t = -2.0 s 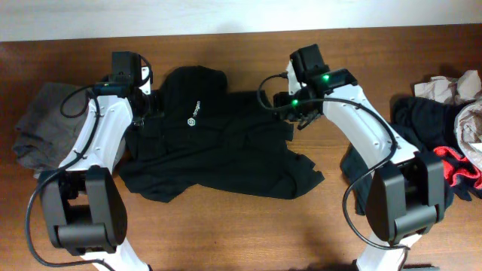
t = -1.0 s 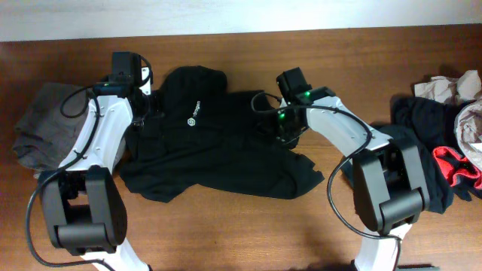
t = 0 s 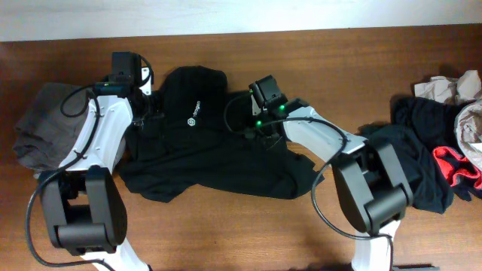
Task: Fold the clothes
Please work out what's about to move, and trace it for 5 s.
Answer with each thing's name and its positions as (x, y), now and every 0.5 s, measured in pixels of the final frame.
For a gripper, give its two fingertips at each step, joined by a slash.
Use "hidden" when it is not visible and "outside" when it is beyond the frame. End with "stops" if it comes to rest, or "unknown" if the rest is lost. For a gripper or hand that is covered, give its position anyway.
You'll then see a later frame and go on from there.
black polo shirt with white logo: (213, 142) (213, 141) (214, 140) (216, 139) (218, 138) (218, 138) (218, 138) (217, 123) (216, 111) (219, 121) (230, 130)
robot's left gripper: (149, 109)/(149, 109) (149, 109)/(149, 109) (150, 109)/(150, 109) (154, 94)/(159, 94) (168, 80)/(180, 83) (170, 64)/(183, 69) (181, 74)/(181, 74) (160, 54)/(160, 54) (137, 19)/(137, 19) (79, 52)/(79, 52) (66, 68)/(66, 68)
robot's right gripper: (239, 130)/(255, 129) (250, 132)/(252, 132) (279, 104)/(279, 104) (329, 90)/(329, 90) (328, 88)/(328, 88) (328, 90)/(328, 90) (328, 90)/(328, 90) (338, 96)/(338, 96) (366, 77)/(367, 77) (408, 92)/(408, 92) (467, 92)/(468, 92)

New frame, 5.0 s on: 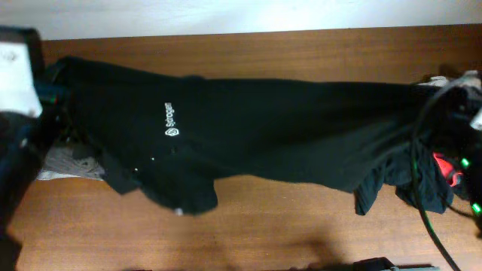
black polo shirt with white logo: (230, 129) (238, 136) (239, 120) (240, 111) (240, 112) (241, 135) (242, 171) (244, 207) (246, 213) (246, 194) (247, 165)
robot's left gripper: (67, 66)/(67, 66) (58, 75)/(58, 75) (114, 27)/(114, 27) (140, 41)/(140, 41) (144, 43)/(144, 43) (126, 22)/(126, 22) (97, 107)/(97, 107) (95, 158)/(95, 158) (146, 135)/(146, 135) (157, 91)/(157, 91) (151, 74)/(151, 74)
robot's right gripper: (464, 90)/(465, 90) (454, 99)/(455, 99) (381, 69)/(382, 69) (342, 60)/(342, 60) (351, 67)/(351, 67) (372, 64)/(372, 64) (406, 153)/(406, 153) (408, 185)/(409, 185) (353, 157)/(353, 157) (323, 113)/(323, 113) (349, 84)/(349, 84)

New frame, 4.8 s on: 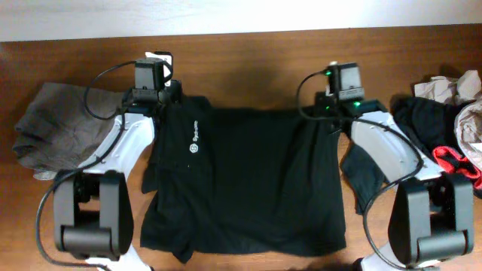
black polo shirt with white logo: (246, 181) (250, 141) (251, 139) (246, 139) stops
robot's left gripper: (163, 81)/(163, 81) (144, 60)/(144, 60) (149, 55)/(149, 55) (111, 43)/(147, 38) (98, 63)/(141, 58) (99, 102)/(143, 96) (135, 141)/(167, 136) (144, 178)/(178, 169) (146, 210)/(176, 194) (162, 219)/(170, 214) (162, 206)/(162, 206)
robot's right gripper: (330, 100)/(330, 100) (353, 69)/(353, 69) (345, 66)/(346, 67) (347, 70)/(371, 73) (363, 77)/(392, 81) (366, 128)/(395, 138) (340, 173)/(363, 183) (336, 179)/(362, 191) (333, 183)/(359, 195) stops

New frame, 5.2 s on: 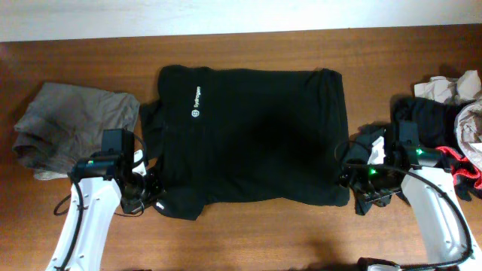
black polo shirt with white logo: (246, 139) (246, 139) (246, 139) (245, 138) (245, 138) (246, 138) (246, 138) (246, 139) (248, 140) (249, 132) (250, 124)
robot's left gripper: (159, 198)/(159, 198) (157, 200)/(157, 200) (157, 200)/(157, 200) (157, 199)/(157, 199) (157, 199)/(157, 199) (154, 186)/(154, 186) (153, 185)/(153, 185) (156, 181)/(156, 181) (156, 175)/(156, 175) (154, 151)/(154, 151) (157, 142)/(157, 142)
robot's right gripper: (336, 182)/(358, 194) (336, 181)/(358, 193) (330, 189)/(352, 204) (326, 189)/(342, 205) (332, 205)/(333, 205) (340, 190)/(340, 191) (342, 192)/(343, 192) (336, 195)/(336, 195) (345, 200)/(345, 200) (340, 189)/(341, 190) (342, 158)/(343, 159)

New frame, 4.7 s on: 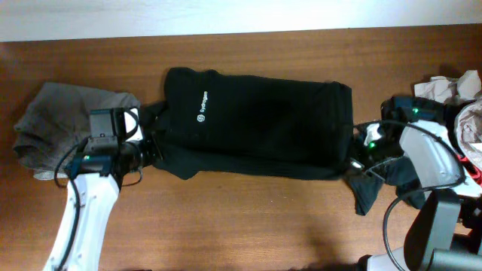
robot's left gripper: (155, 145)/(155, 145) (157, 137)/(157, 137) (159, 133)/(159, 133) (133, 136)/(164, 126) (137, 68)/(174, 70) (150, 66)/(179, 70) (156, 72)/(182, 75) (159, 75)/(182, 78) (166, 77)/(179, 78) (174, 71)/(175, 71) (175, 75)/(175, 75)
robot's right gripper: (343, 171)/(343, 171) (341, 153)/(342, 153) (338, 140)/(344, 144) (335, 139)/(348, 148) (344, 103)/(360, 111) (340, 87)/(355, 93) (335, 91)/(349, 98) (335, 93)/(348, 99) (335, 94)/(348, 100) (344, 85)/(354, 91) (334, 86)/(349, 95)

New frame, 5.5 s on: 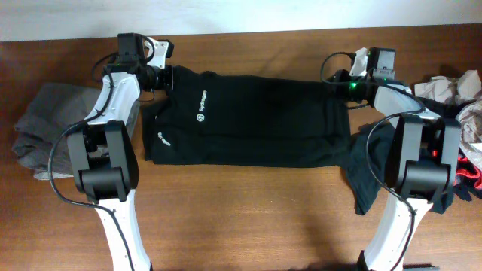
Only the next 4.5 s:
black polo shirt with white logo: (246, 120) (246, 124) (246, 127) (246, 133) (245, 137) stops
robot's left gripper: (175, 75)/(175, 76) (173, 79)/(174, 79) (169, 81)/(169, 81) (166, 101)/(167, 101) (158, 119)/(166, 119) (156, 125)/(163, 124) (160, 90)/(177, 91) (166, 89)/(185, 92) (171, 92)/(182, 95) (168, 103)/(168, 103)
robot's right gripper: (326, 82)/(332, 85) (332, 93)/(332, 93) (339, 89)/(339, 89) (332, 105)/(332, 105) (337, 137)/(337, 137) (347, 141)/(359, 145) (338, 128)/(351, 133) (332, 129)/(345, 133) stops

